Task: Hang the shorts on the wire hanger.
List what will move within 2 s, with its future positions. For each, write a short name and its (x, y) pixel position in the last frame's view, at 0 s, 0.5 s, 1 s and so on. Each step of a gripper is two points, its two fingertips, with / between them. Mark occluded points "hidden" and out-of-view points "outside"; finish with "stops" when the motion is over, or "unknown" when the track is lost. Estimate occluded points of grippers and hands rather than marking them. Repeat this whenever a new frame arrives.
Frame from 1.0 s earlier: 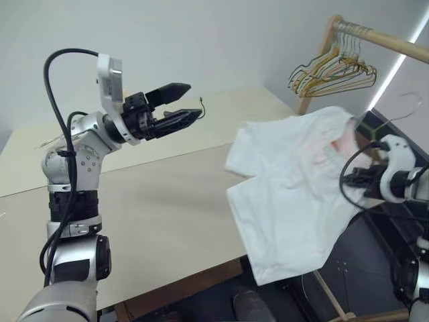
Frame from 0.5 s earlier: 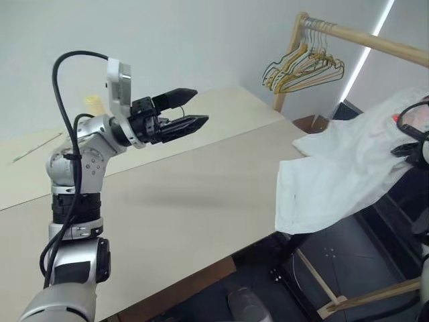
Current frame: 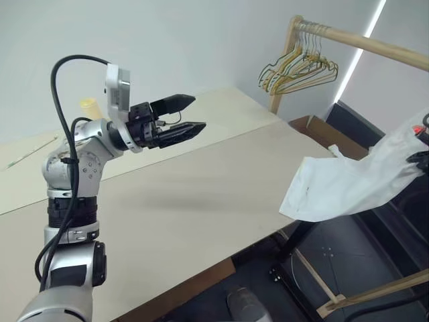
white shorts: (366, 178) (368, 181) (371, 188) (369, 194) (369, 195)
left gripper: (196, 98)/(206, 124) (196, 104)/(206, 131) (196, 105)/(206, 133) (197, 105)/(206, 133) (185, 116)/(196, 146)
right gripper: (406, 160)/(411, 156) (409, 168)/(414, 163) (406, 167)/(412, 162) outside (333, 89)/(373, 70)

